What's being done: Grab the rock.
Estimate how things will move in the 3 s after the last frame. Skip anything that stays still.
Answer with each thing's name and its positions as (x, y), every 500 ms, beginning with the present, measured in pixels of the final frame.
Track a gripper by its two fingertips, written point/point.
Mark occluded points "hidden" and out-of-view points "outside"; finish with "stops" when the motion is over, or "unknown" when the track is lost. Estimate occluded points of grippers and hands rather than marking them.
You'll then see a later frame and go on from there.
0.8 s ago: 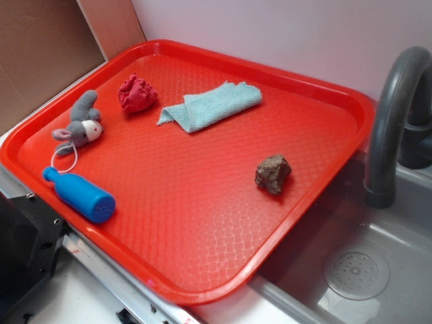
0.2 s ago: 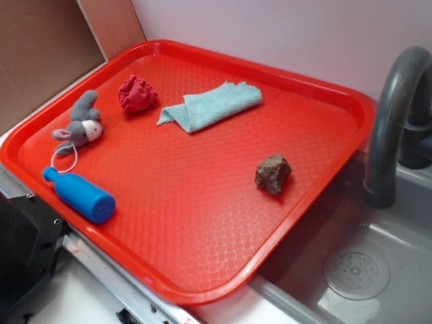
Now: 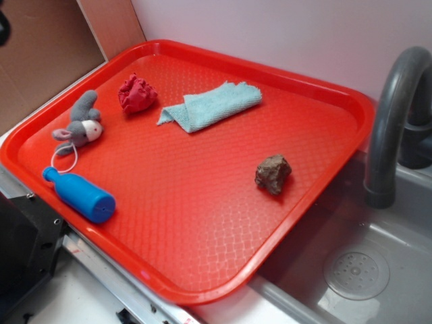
robot's right gripper: outside/(1, 29) (76, 31)/(83, 71) (199, 66)/(181, 116) (276, 123)/(241, 167) (304, 159)/(265, 198) (302, 167)/(272, 198) (239, 102)/(222, 135)

